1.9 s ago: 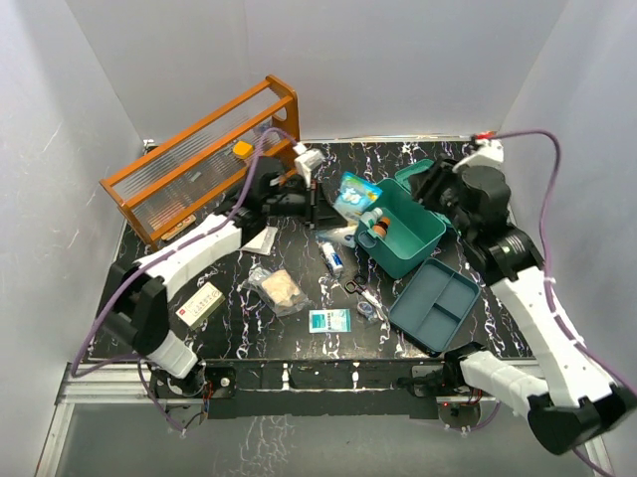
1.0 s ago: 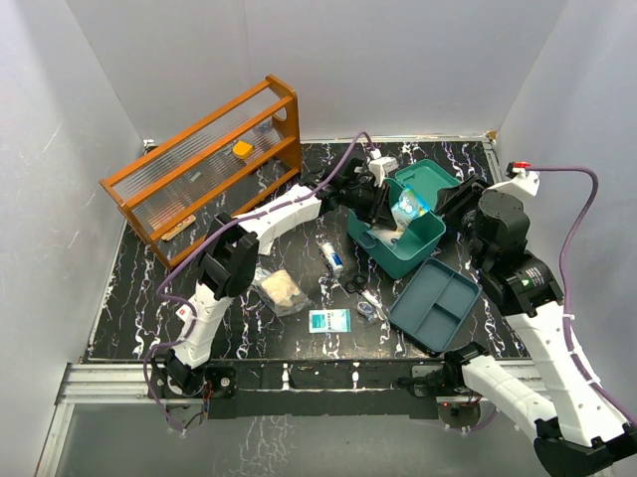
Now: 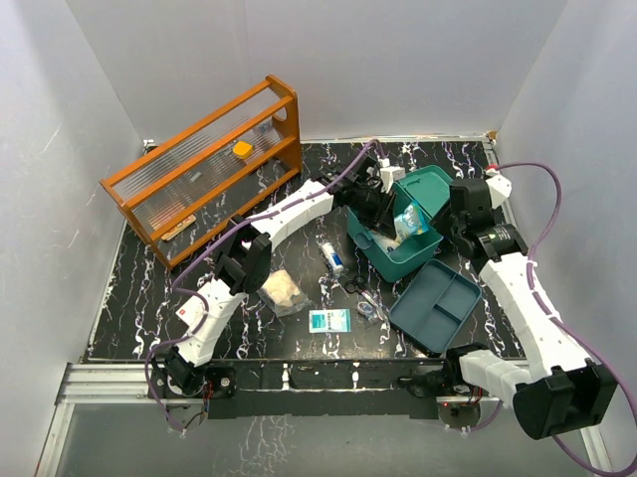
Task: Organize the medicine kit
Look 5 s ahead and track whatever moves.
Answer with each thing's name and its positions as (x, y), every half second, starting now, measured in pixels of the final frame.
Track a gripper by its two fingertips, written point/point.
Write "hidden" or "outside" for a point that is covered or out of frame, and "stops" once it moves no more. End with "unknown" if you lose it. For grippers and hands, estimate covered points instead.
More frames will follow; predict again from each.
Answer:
blue and clear packet: (402, 226) (404, 232) (407, 240) (408, 244) (403, 245) (403, 246) (403, 247) (403, 247) (403, 246) (403, 246) hidden
robot's left gripper: (391, 238)/(394, 239) (392, 240)/(395, 241) (391, 250)/(395, 252) (391, 253)/(399, 258) (387, 225)/(403, 234) (363, 199)/(382, 210) (322, 220)/(346, 228) (318, 221)/(344, 229) (294, 227)/(321, 229) (248, 240)/(284, 234) (240, 281)/(272, 269)
robot's right gripper: (438, 218)/(449, 226) (426, 233)/(436, 240) (429, 235)/(438, 242) (433, 231)/(442, 238) (428, 225)/(437, 232) (408, 220)/(416, 224) (403, 233)/(410, 236) (397, 243)/(404, 245) (388, 203)/(401, 207) (343, 212)/(358, 213) (301, 265)/(314, 262)

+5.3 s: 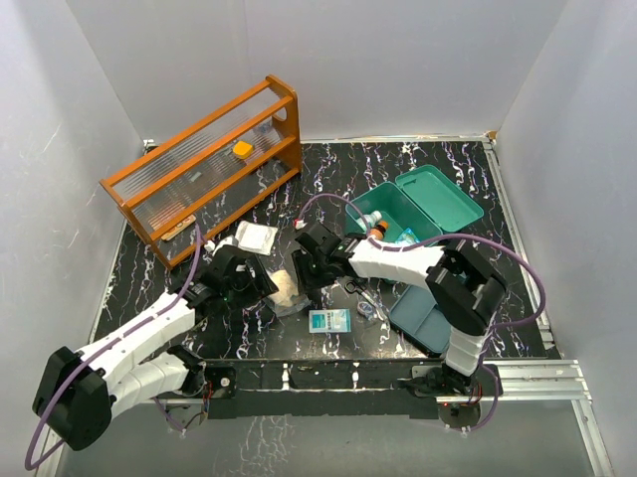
bag of beige gloves: (282, 291) (284, 291) (284, 290) (284, 289) (281, 289) (302, 268) (315, 269) (321, 273) (320, 271) (327, 261) (353, 235)
robot's left gripper: (254, 299)/(275, 288) (265, 299)/(278, 291) (273, 299)/(278, 295) (274, 298)/(280, 295) (273, 296)/(274, 295) (291, 272)/(292, 273) (302, 274)/(303, 276) (307, 278)/(308, 279) (307, 278)/(308, 279) (298, 267)/(303, 274) (278, 253)/(295, 262)
robot's right gripper: (300, 290)/(310, 287) (301, 295)/(309, 293) (300, 293)/(307, 292) (300, 292)/(307, 292) (296, 283)/(307, 284) (307, 252)/(330, 254) (316, 258)/(334, 257) (317, 270)/(328, 265) (323, 270)/(327, 267) (334, 258)/(337, 258) (358, 237)/(363, 237)

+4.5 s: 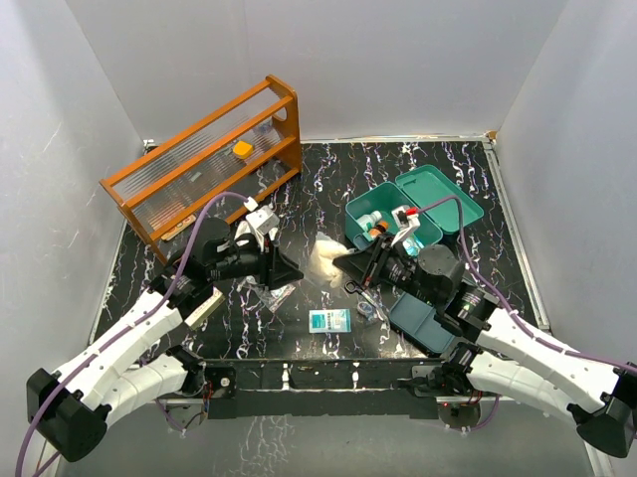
bag of beige gloves: (327, 260) (355, 233) (394, 223) (398, 227) (400, 236) (401, 241) stops
robot's left gripper: (298, 267)/(303, 274) (278, 253)/(295, 262) (278, 254)/(294, 262) (277, 251)/(293, 259) (285, 238)/(302, 246) (287, 238)/(304, 246) (286, 239)/(302, 247) (278, 236)/(298, 243) (241, 266)/(268, 255) (238, 292)/(258, 278) (240, 293)/(254, 281)
robot's right gripper: (334, 258)/(337, 257) (359, 236)/(363, 236) (404, 214)/(409, 216) (404, 220)/(409, 222) (401, 227)/(406, 230) (404, 225)/(410, 229) (404, 223)/(412, 228) (388, 212)/(401, 218) (322, 222)/(341, 222) (299, 265)/(313, 262) (293, 288)/(306, 286)

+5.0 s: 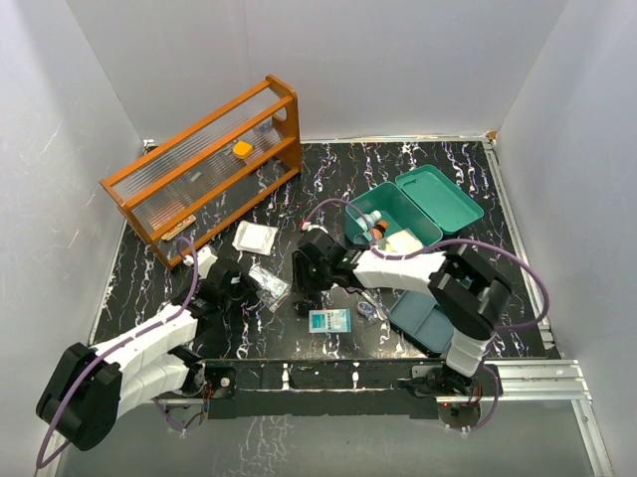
clear bag of small sachets: (267, 287) (265, 287) (265, 286) (266, 286) (266, 284) (266, 283) (283, 261) (301, 247) (304, 246) (302, 245) (328, 231)
robot's left gripper: (240, 292)/(254, 281) (245, 286)/(252, 280) (247, 280)/(248, 279) (243, 282)/(246, 280) (247, 286)/(257, 279) (251, 277)/(253, 276) (274, 248)/(275, 247) (296, 237)/(297, 237) (299, 234)/(300, 235) (298, 233)/(299, 233) (272, 225)/(292, 228)
robot's right gripper: (292, 290)/(304, 289) (276, 295)/(285, 293) (277, 293)/(286, 291) (281, 290)/(289, 288) (282, 289)/(290, 287) (287, 281)/(298, 280) (298, 230)/(321, 227) (314, 219)/(333, 213) (306, 232)/(317, 227) (310, 230)/(312, 229) (337, 216)/(341, 216)

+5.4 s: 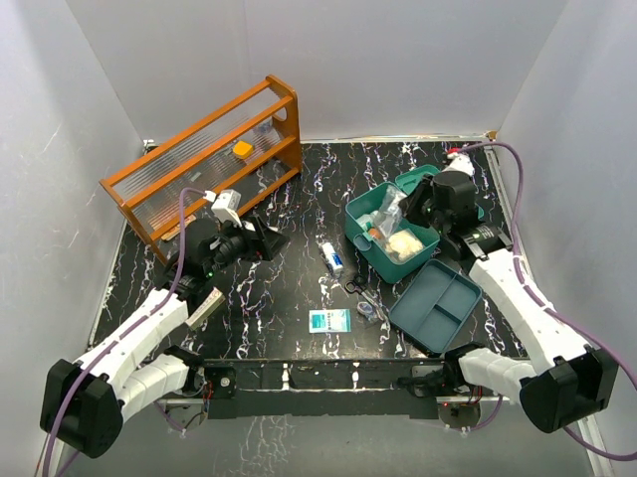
clear bag of small sachets: (389, 213) (395, 225) (399, 239) (401, 244) (402, 248) (402, 248) (402, 248) (402, 248) hidden hidden hidden
robot's left gripper: (266, 236)/(288, 237) (266, 237)/(288, 238) (266, 236)/(289, 238) (267, 237)/(289, 238) (266, 236)/(289, 237) (265, 237)/(288, 237) (265, 238)/(288, 238) (264, 237)/(287, 237) (245, 234)/(271, 231) (232, 239)/(256, 228) (242, 249)/(257, 240)
robot's right gripper: (401, 202)/(405, 204) (414, 210)/(418, 212) (408, 227)/(412, 229) (413, 234)/(419, 237) (412, 227)/(426, 232) (395, 235)/(408, 239) (393, 240)/(407, 244) (392, 219)/(409, 224) (340, 219)/(359, 218) (323, 238)/(341, 237) (324, 237)/(341, 235)

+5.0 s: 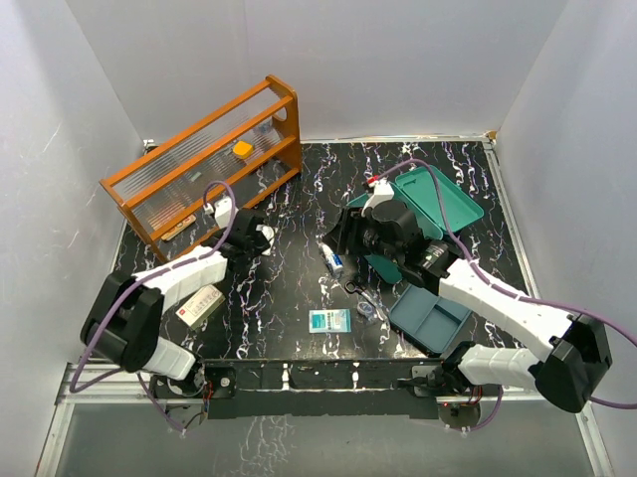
white gauze packet: (256, 237) (258, 236) (260, 236) (261, 236) (262, 237) (267, 241) (272, 247) (273, 265) (275, 267) (275, 262) (282, 250)
robot's left gripper: (242, 250)/(257, 241) (241, 247)/(254, 239) (246, 244)/(249, 243) (242, 248)/(247, 246) (237, 246)/(251, 238) (244, 240)/(246, 239) (249, 251)/(251, 250) (251, 262)/(252, 262) (253, 266)/(255, 265) (249, 266)/(256, 264) (251, 247)/(278, 238)
robot's right gripper: (324, 237)/(341, 235) (327, 243)/(343, 241) (328, 241)/(345, 239) (329, 242)/(346, 242) (329, 245)/(346, 246) (329, 245)/(346, 246) (314, 250)/(331, 250) (278, 255)/(295, 253) (275, 261)/(287, 259) (281, 262)/(283, 262) (304, 233)/(307, 233)

